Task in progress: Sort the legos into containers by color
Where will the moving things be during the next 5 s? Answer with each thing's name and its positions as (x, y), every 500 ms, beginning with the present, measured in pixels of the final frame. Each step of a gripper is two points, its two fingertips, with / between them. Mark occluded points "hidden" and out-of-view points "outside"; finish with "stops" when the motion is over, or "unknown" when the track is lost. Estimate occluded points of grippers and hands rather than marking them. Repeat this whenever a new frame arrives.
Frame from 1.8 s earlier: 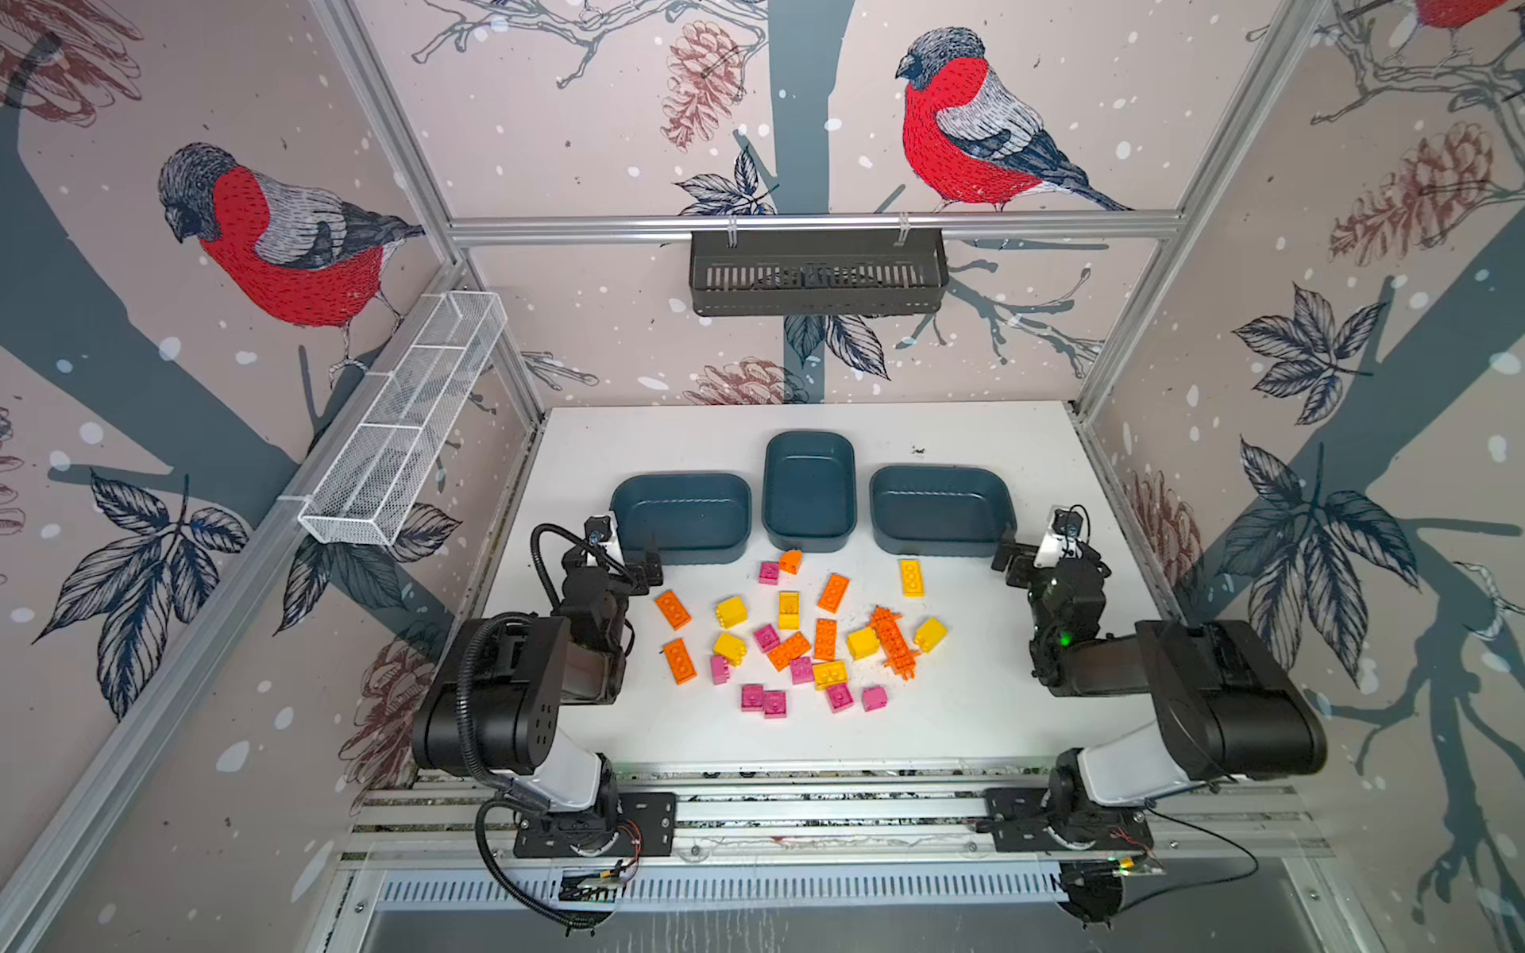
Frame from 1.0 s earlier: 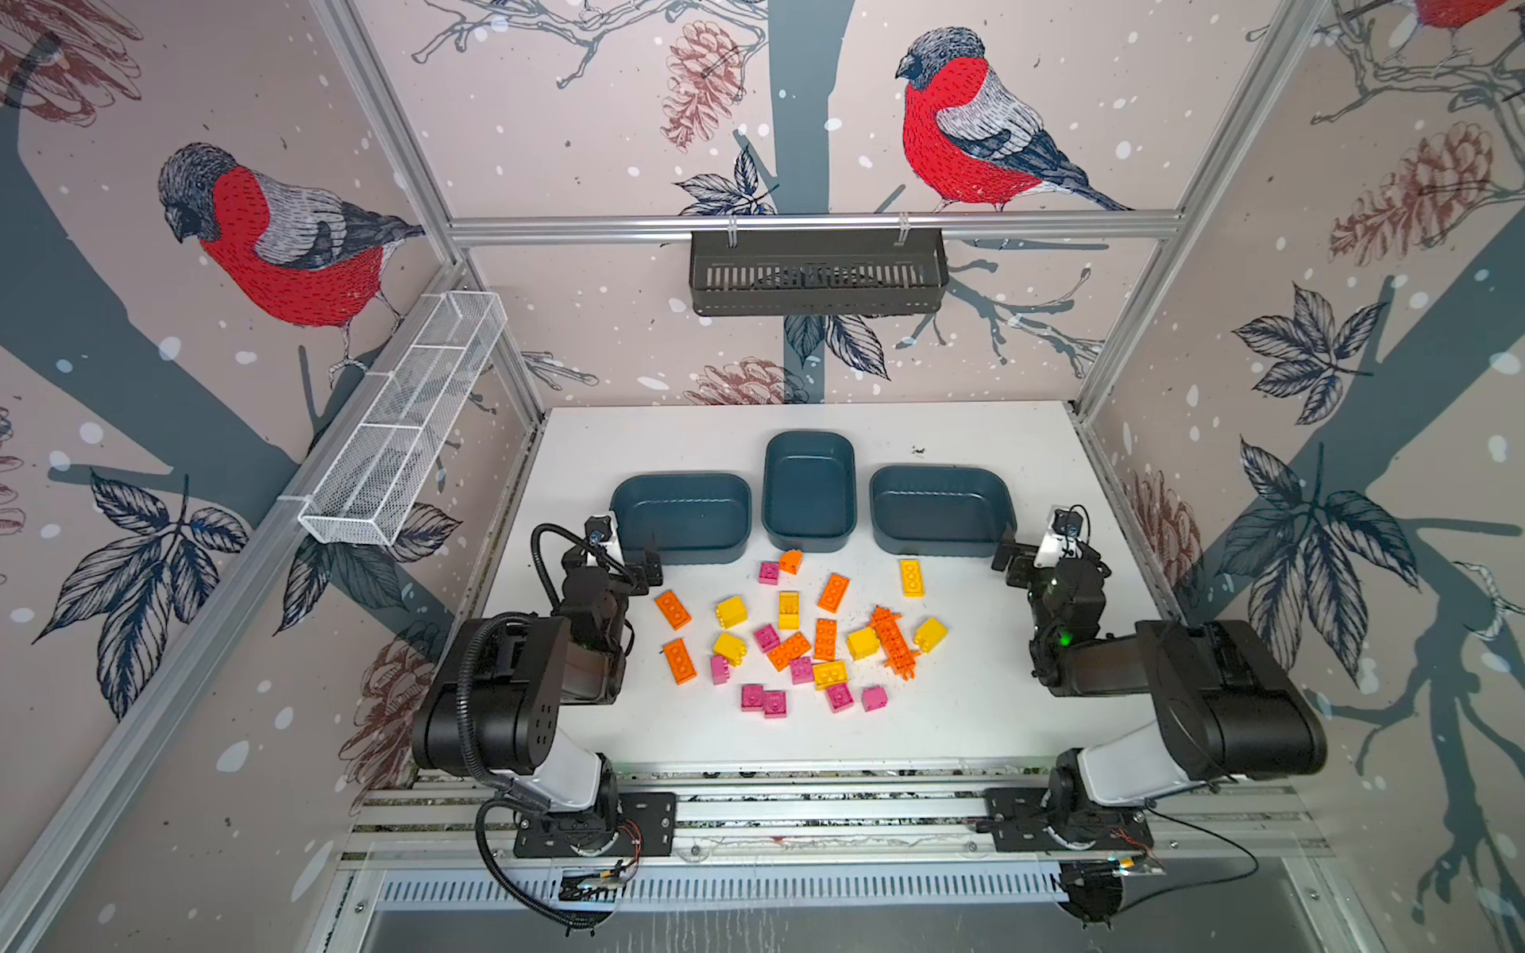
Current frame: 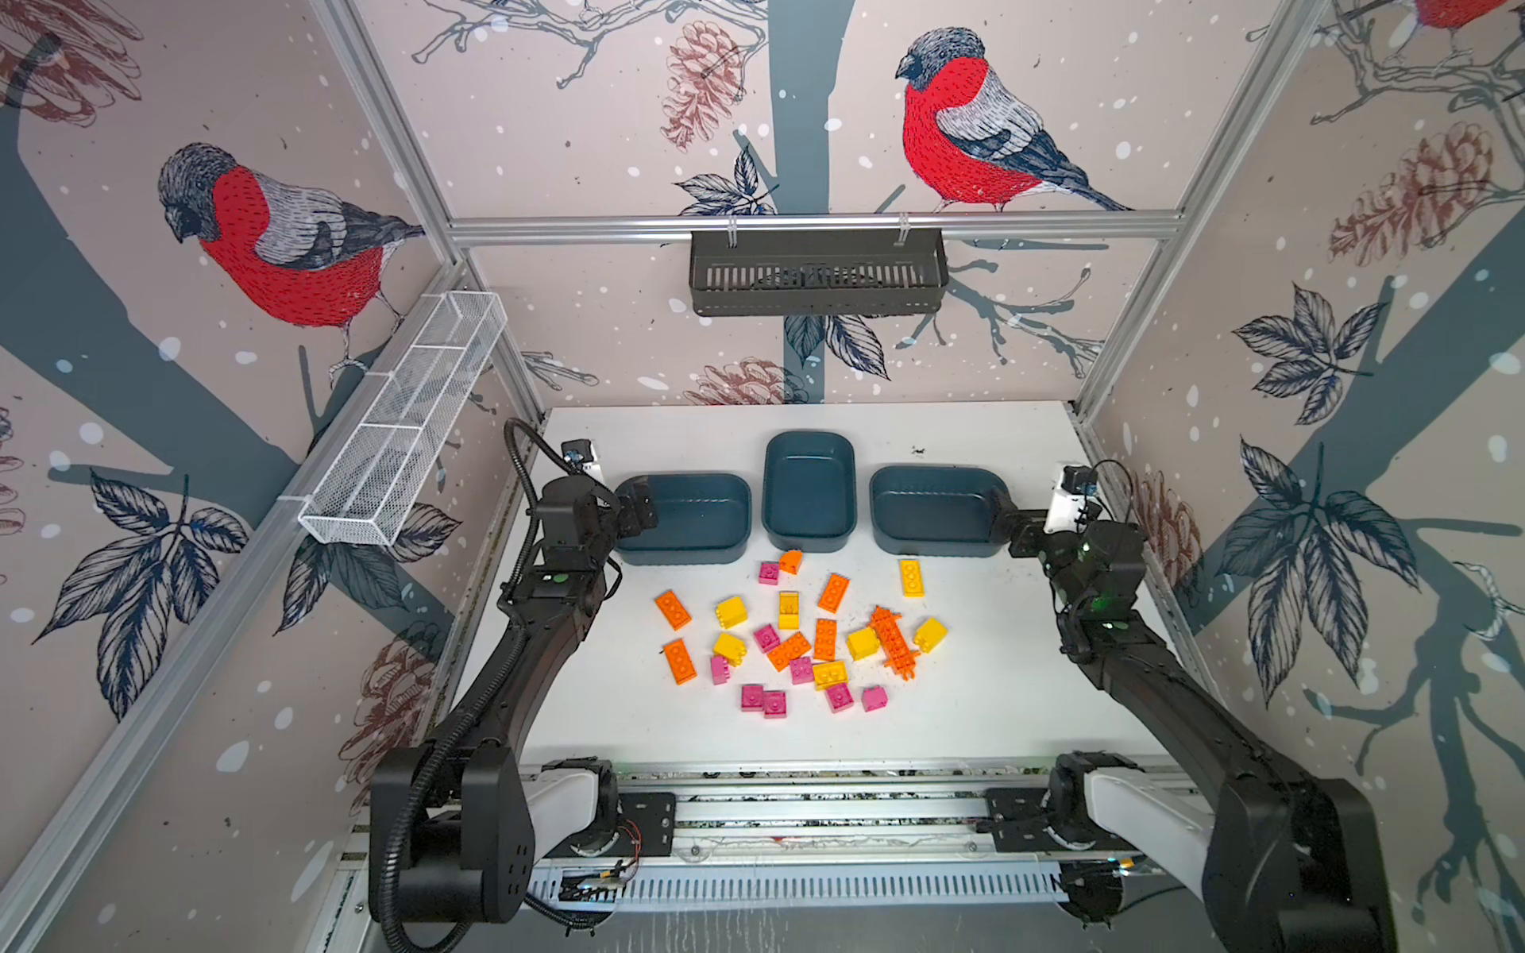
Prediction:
long orange brick: (672, 608) (672, 608) (672, 608) (672, 609) (665, 600) (656, 550) (653, 524) hidden (653, 524) (653, 524) hidden
robot's left gripper: (587, 491)/(646, 481) (625, 568)/(675, 554) (651, 596)/(694, 582) (652, 611)/(684, 597) (660, 607)/(677, 600) (650, 524)/(668, 519) (629, 508)/(664, 505) (630, 559)/(678, 551) (647, 664)/(692, 647) (669, 668)/(687, 661) (674, 611)/(692, 605)
robot's right gripper: (992, 490)/(1052, 489) (923, 538)/(968, 516) (904, 580)/(943, 551) (900, 586)/(937, 557) (900, 588)/(938, 558) (899, 574)/(937, 545) (899, 575)/(937, 546) (896, 576)/(934, 547) (891, 585)/(925, 554) stops

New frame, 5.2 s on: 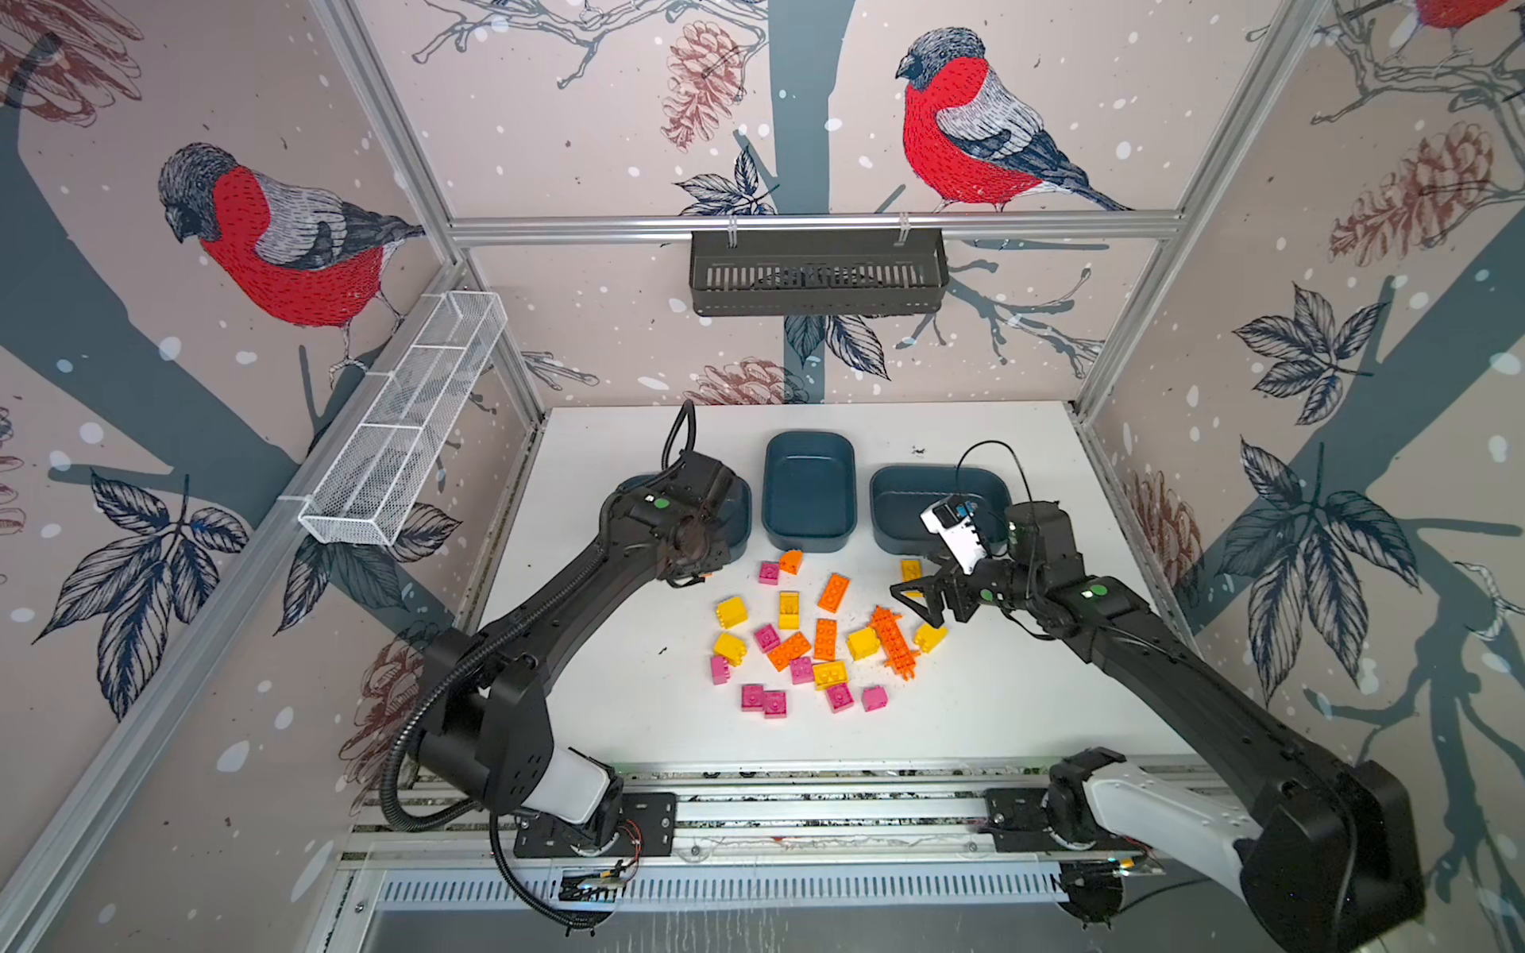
yellow brick: (732, 610) (732, 610) (732, 610) (732, 610) (732, 610) (732, 610) hidden hidden hidden (791, 496) (791, 496)
robot's left gripper: (691, 559)/(709, 554) (674, 506)/(691, 505) (656, 505)/(696, 507) (678, 529)/(729, 538) (719, 579)/(755, 604) (723, 594)/(747, 618) (726, 601)/(739, 614) (769, 509)/(784, 519) (788, 477)/(804, 482) (756, 485)/(799, 494) (706, 601)/(754, 594)

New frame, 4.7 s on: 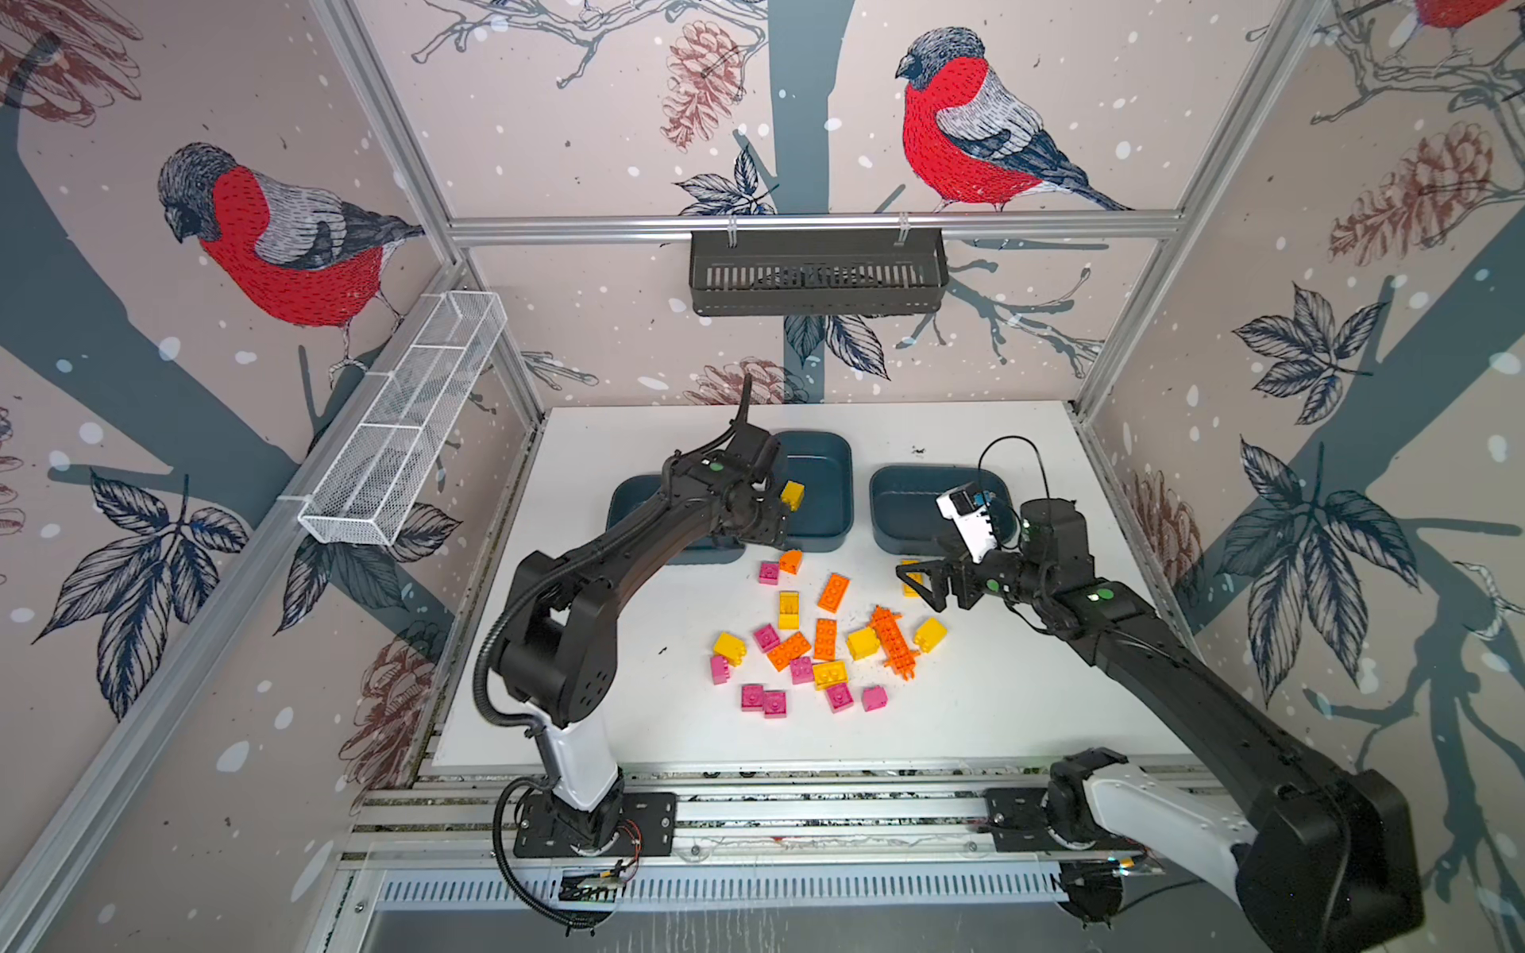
small pink brick: (720, 669) (720, 669) (720, 669) hidden hidden hidden hidden hidden (913, 505) stops
robot's left gripper: (732, 528)/(778, 533) (702, 640)/(748, 624) (708, 669)/(742, 660) (707, 672)/(730, 667) (712, 658)/(727, 655) (769, 552)/(785, 551) (860, 499)/(874, 500) (893, 485)/(924, 487) (826, 504)/(873, 506) (727, 610)/(773, 587) (708, 652)/(739, 615)
robot's right gripper: (899, 570)/(934, 541) (897, 578)/(931, 549) (897, 581)/(931, 553) (896, 583)/(930, 555) (896, 582)/(929, 554) (906, 560)/(944, 535) (940, 539)/(985, 525) (949, 538)/(995, 527) (948, 540)/(994, 528) (927, 552)/(966, 536) (908, 571)/(944, 552)

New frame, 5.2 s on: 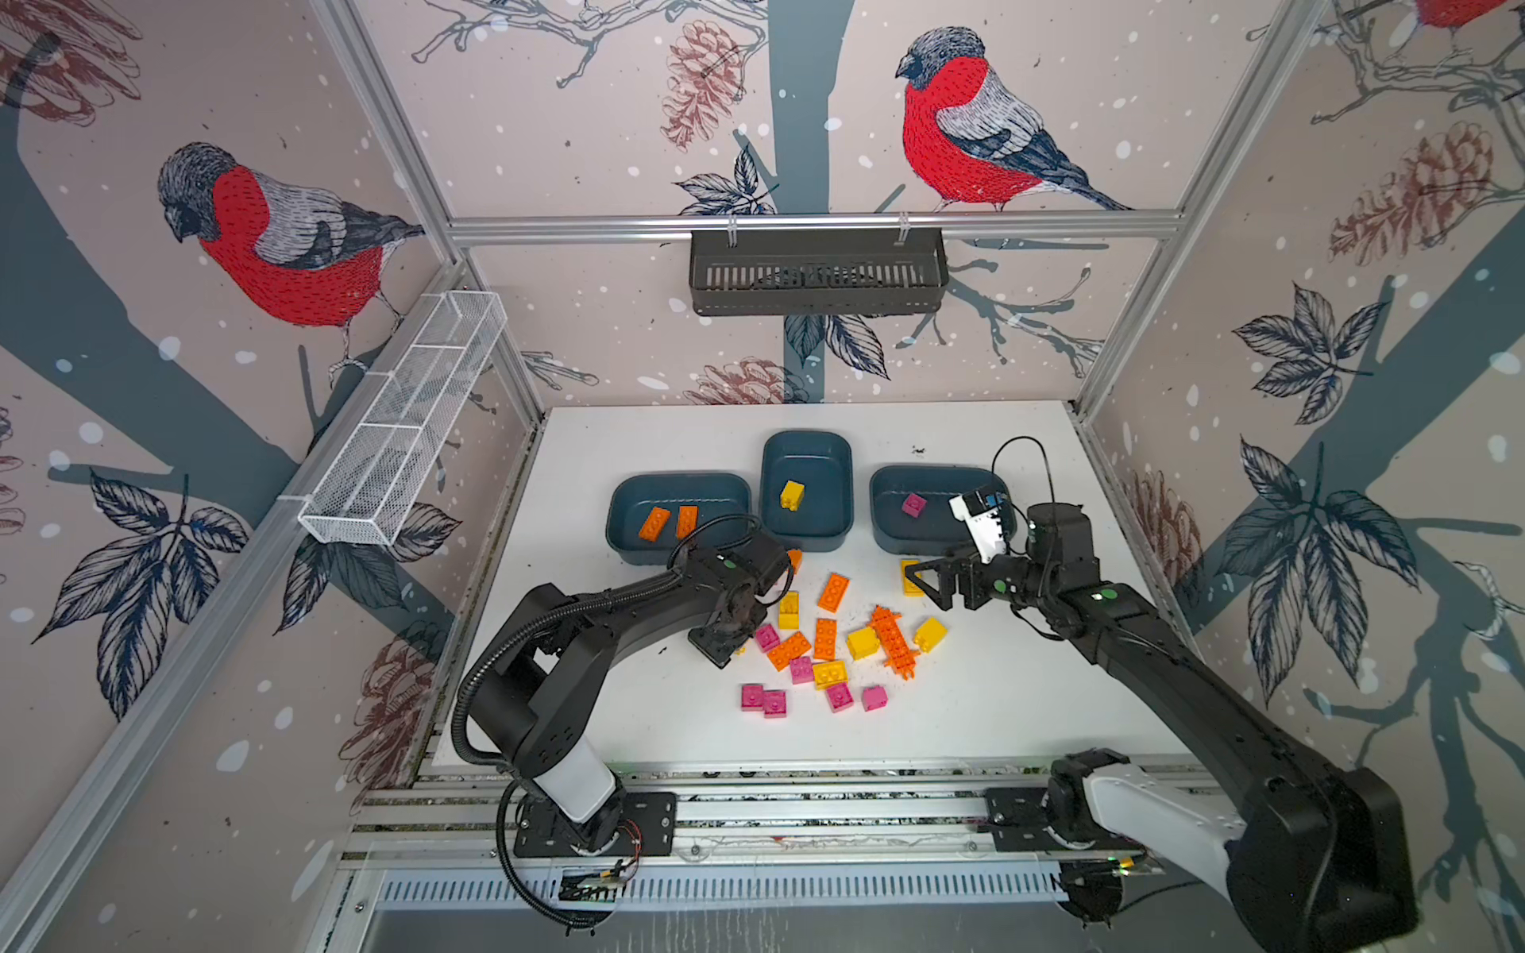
yellow brick: (732, 641) hidden hidden (789, 519) hidden hidden hidden hidden hidden hidden hidden
robot's left gripper: (717, 652)/(740, 625) (729, 623)/(743, 608) (765, 504)/(783, 497) (777, 502)/(801, 500) (752, 522)/(797, 518) (742, 585)/(786, 585) (748, 575)/(784, 577) (757, 570)/(776, 572) (769, 550)/(787, 552) (852, 503)/(871, 505) (893, 495)/(917, 498)
robot's right gripper: (907, 571)/(943, 553) (906, 567)/(942, 548) (908, 561)/(945, 542) (914, 556)/(951, 538) (917, 554)/(955, 535) (914, 560)/(952, 541) (917, 565)/(955, 546) (917, 564)/(956, 545) (918, 560)/(957, 541) (930, 548)/(971, 533) (943, 538)/(987, 527)

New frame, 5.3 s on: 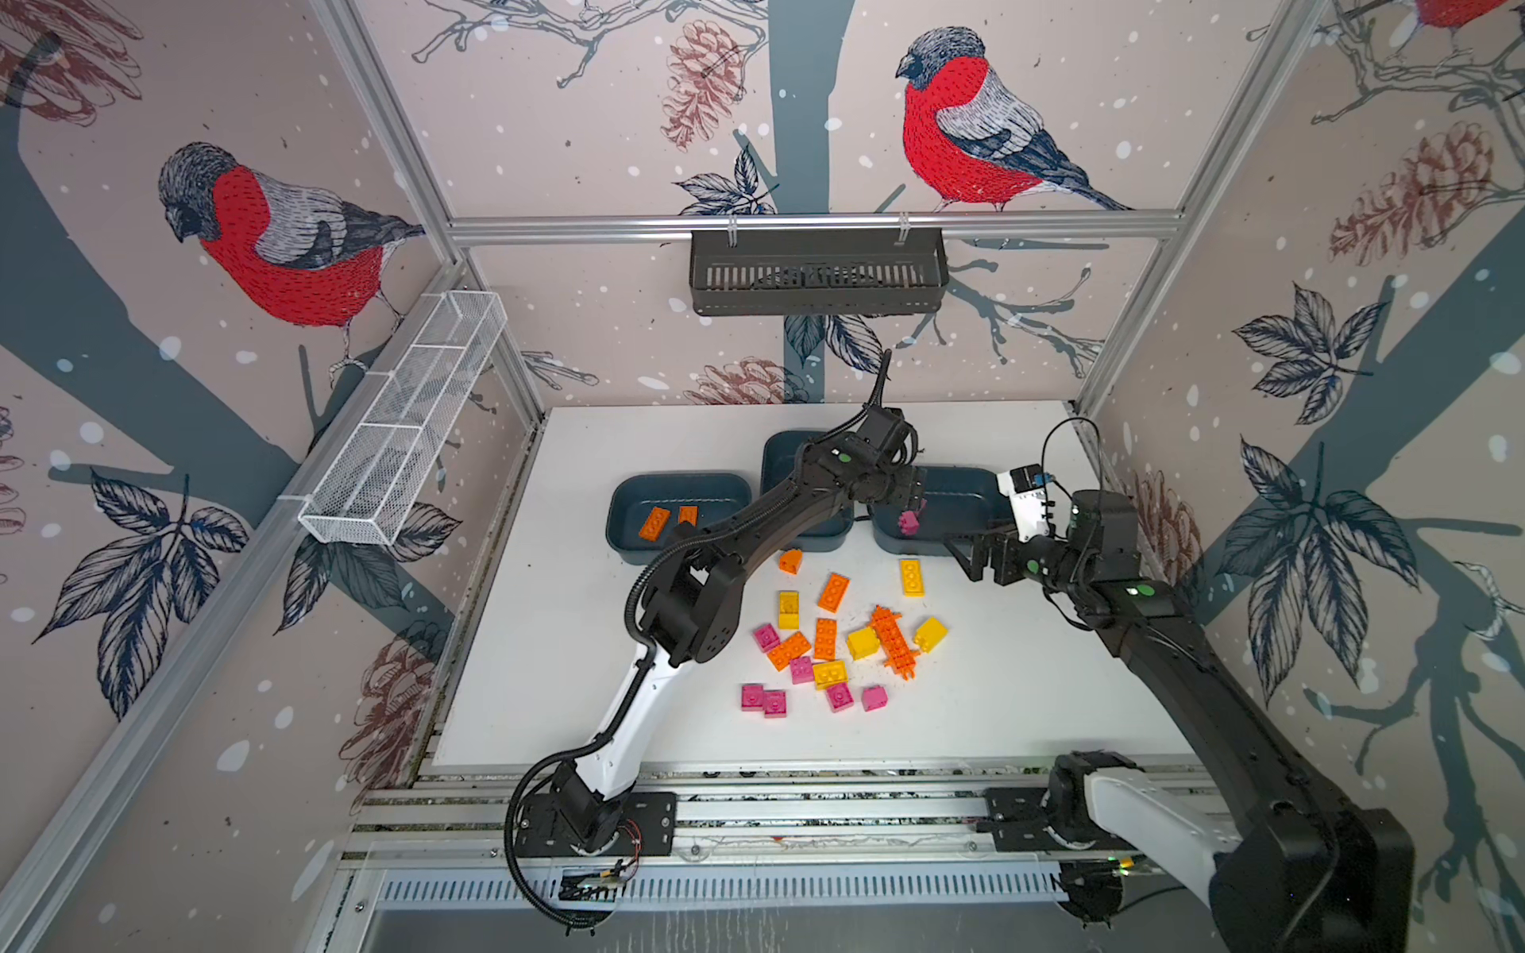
small orange brick: (791, 562) hidden hidden hidden hidden hidden hidden hidden (639, 515) hidden (639, 512)
robot's left gripper: (879, 483)/(922, 490) (802, 541)/(848, 552) (756, 569)/(800, 579) (764, 559)/(803, 570) (783, 557)/(801, 562) (774, 561)/(792, 566) (716, 507)/(736, 511) (645, 499)/(665, 500) (618, 498)/(658, 501) (662, 524)/(711, 527) (730, 616)/(775, 612)
robot's right gripper: (945, 538)/(989, 526) (940, 544)/(981, 532) (935, 550)/(976, 537) (934, 553)/(975, 540) (931, 554)/(972, 541) (929, 555)/(970, 542) stops

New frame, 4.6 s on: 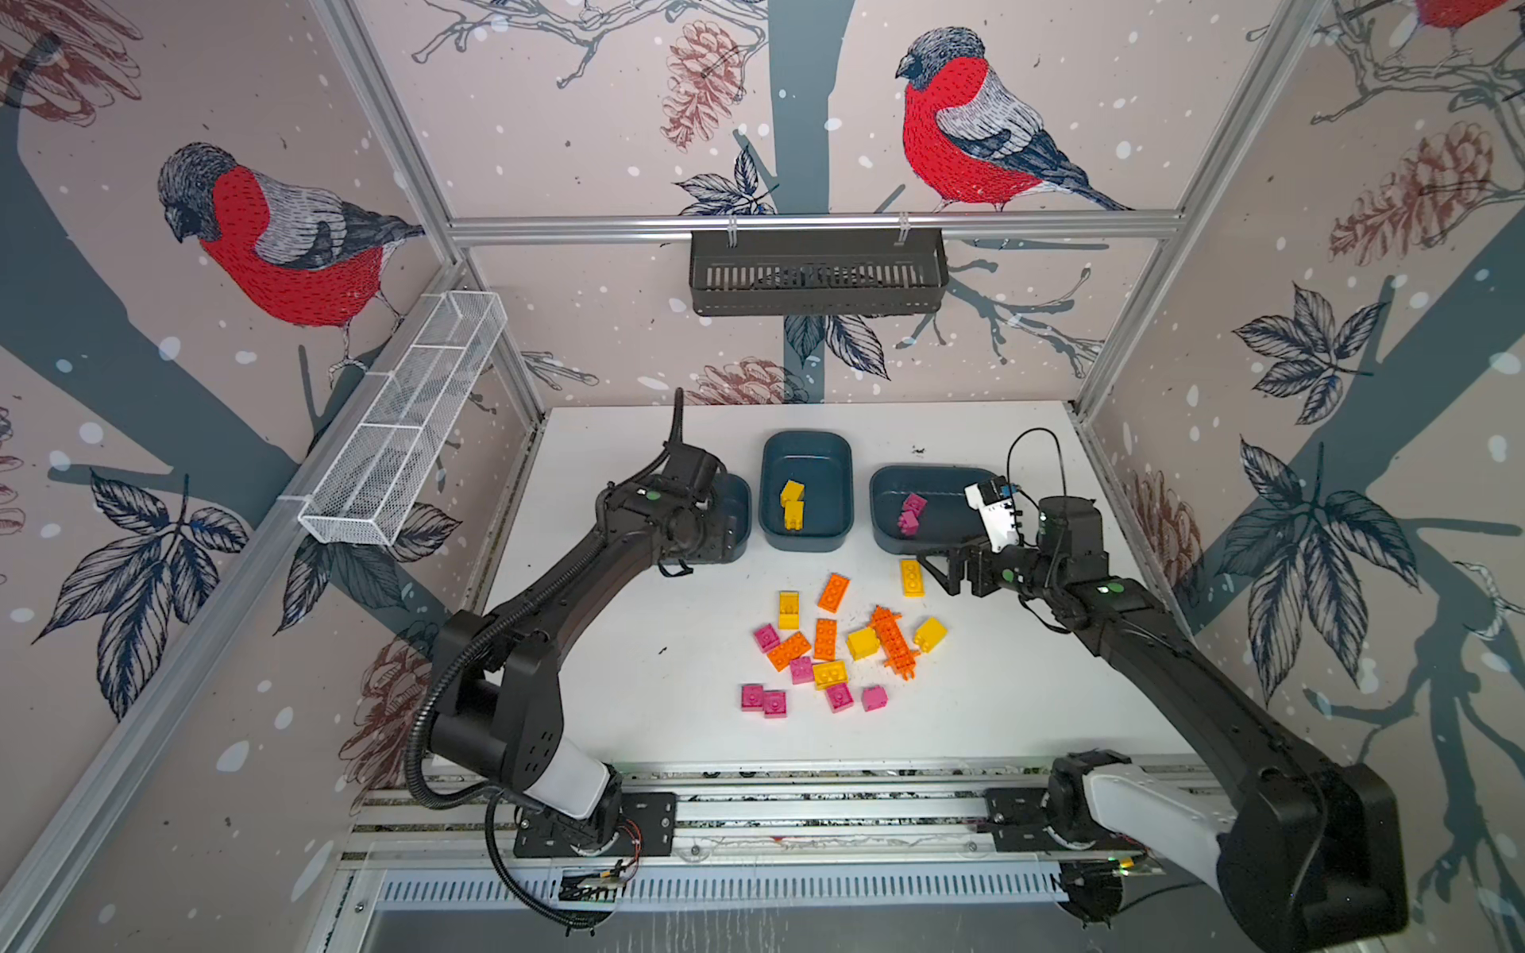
small pink brick: (767, 636) (767, 636) hidden hidden hidden hidden (889, 515) stops
robot's left gripper: (678, 542)/(728, 544) (739, 628)/(781, 620) (746, 640)/(779, 630) (749, 639)/(769, 635) (743, 582)/(762, 580) (810, 497)/(828, 499) (885, 488)/(901, 491) (862, 476)/(909, 487) (778, 564)/(829, 571) (768, 600)/(806, 603) (778, 613)/(801, 616)

